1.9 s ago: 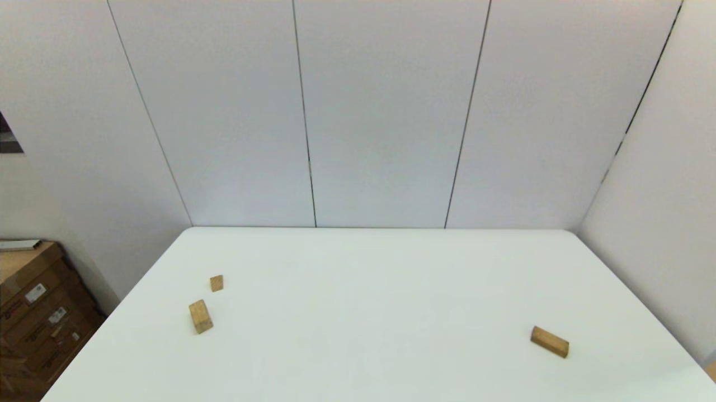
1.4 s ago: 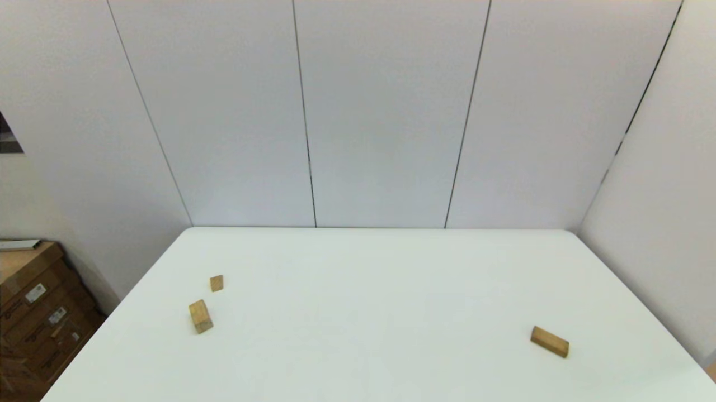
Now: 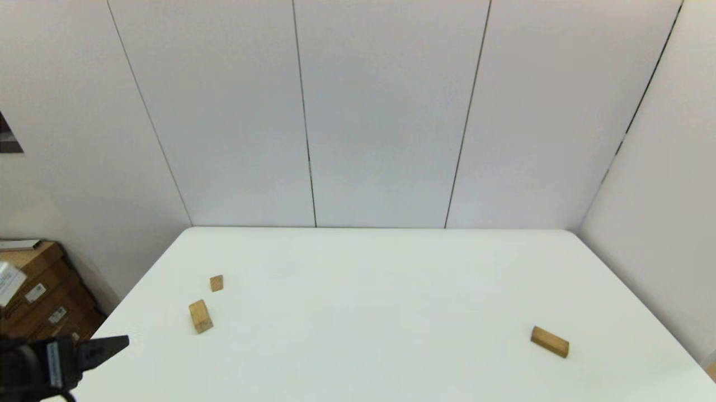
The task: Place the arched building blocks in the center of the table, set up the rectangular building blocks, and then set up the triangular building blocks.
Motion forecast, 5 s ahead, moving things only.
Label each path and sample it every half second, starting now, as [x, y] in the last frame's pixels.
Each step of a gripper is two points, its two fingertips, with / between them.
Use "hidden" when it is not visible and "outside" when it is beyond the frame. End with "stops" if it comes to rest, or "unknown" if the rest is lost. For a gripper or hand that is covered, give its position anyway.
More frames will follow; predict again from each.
arched wooden block: [200, 316] [200, 316] [200, 316] [200, 316] [200, 316] [200, 316] [200, 316] [199, 317] [213, 306] [263, 294] [311, 304]
robot's left gripper: [43, 365]/[121, 342] [100, 340]/[165, 303] [148, 333]/[203, 300] [161, 334]/[209, 303] [167, 332]/[212, 302] [172, 324]/[216, 295] [176, 323]/[215, 298] [191, 315]/[202, 309] [197, 308]/[208, 302] [263, 277]/[274, 275] [308, 289]/[317, 294]

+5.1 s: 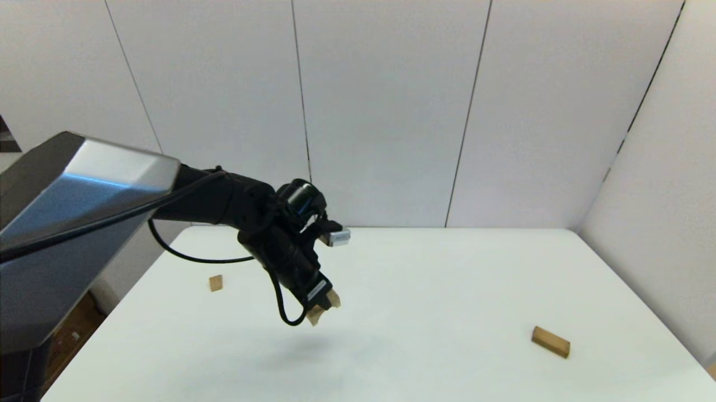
arched wooden block: [323, 307] [352, 310] [368, 330] [370, 343] [370, 348] stops
robot's left gripper: [317, 295]/[324, 302] [348, 299]/[353, 308] [366, 320]/[370, 331] [370, 333]/[373, 344] [369, 338]/[372, 349] [368, 339]/[370, 350] [370, 339]/[371, 350] [371, 338]/[372, 350] [373, 337]/[375, 348] [373, 341]/[374, 352] [375, 325]/[379, 358]

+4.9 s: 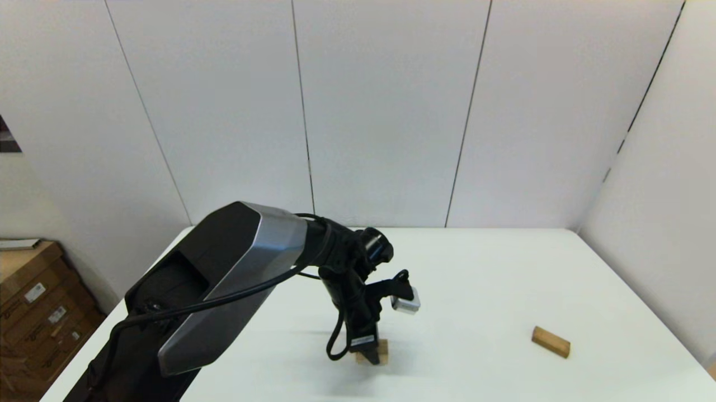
robot's left gripper: [373, 330]/[377, 359] [371, 292]/[383, 330] [327, 222]/[366, 244] [193, 138]/[260, 145] outside outside outside outside outside outside outside

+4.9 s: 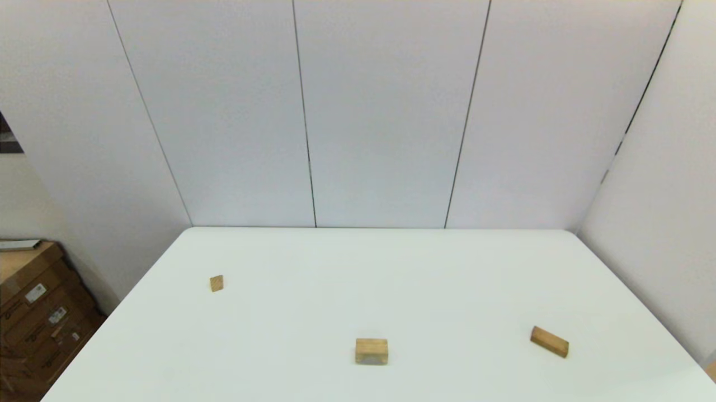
rectangular wooden block: [550, 342] [550, 342] [550, 342] [550, 342] [550, 342] [550, 342] [550, 342] [550, 342] [550, 343] [550, 342] [509, 332]
robot's right gripper: outside [617, 347]/[686, 335] [561, 314]/[603, 293] [580, 338]/[607, 304] [568, 350]/[590, 316] [551, 353]/[571, 319] [544, 360]/[563, 326] [539, 358]/[558, 326] [542, 351]/[553, 334] [547, 347]/[552, 339] [507, 330]/[511, 321]

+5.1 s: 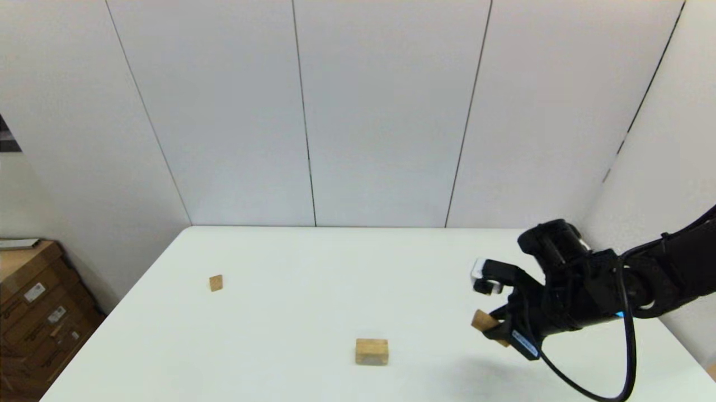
rectangular wooden block: [492, 328] [433, 330] [406, 338] [382, 345] [378, 346] stops
robot's right gripper: [486, 331]/[489, 321] [427, 336]/[429, 323] [400, 341]/[401, 328] [379, 349]/[380, 337] [373, 354]/[373, 341] [371, 349]/[372, 337] [372, 347]/[373, 336] [370, 357]/[373, 325] [366, 328]/[380, 289] [448, 269]/[477, 227] [664, 288]/[714, 229]

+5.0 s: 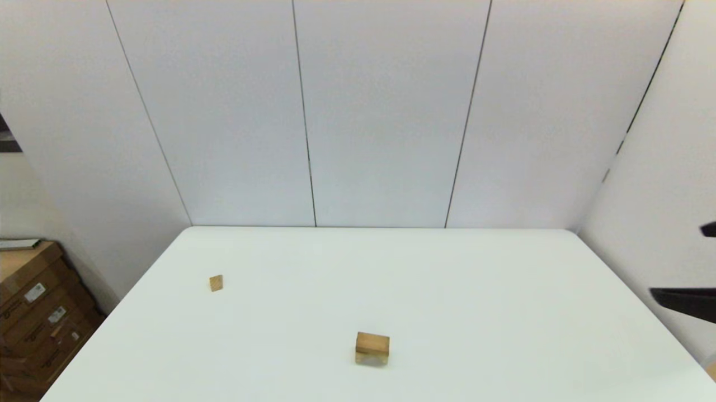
robot's left gripper: outside outside outside outside outside outside outside [9, 331]/[94, 322] [93, 296]/[160, 271] [159, 291]/[211, 265] [189, 297]/[236, 277]
robot's right gripper: [664, 288]/[714, 229] [635, 321]/outside outside outside outside stops

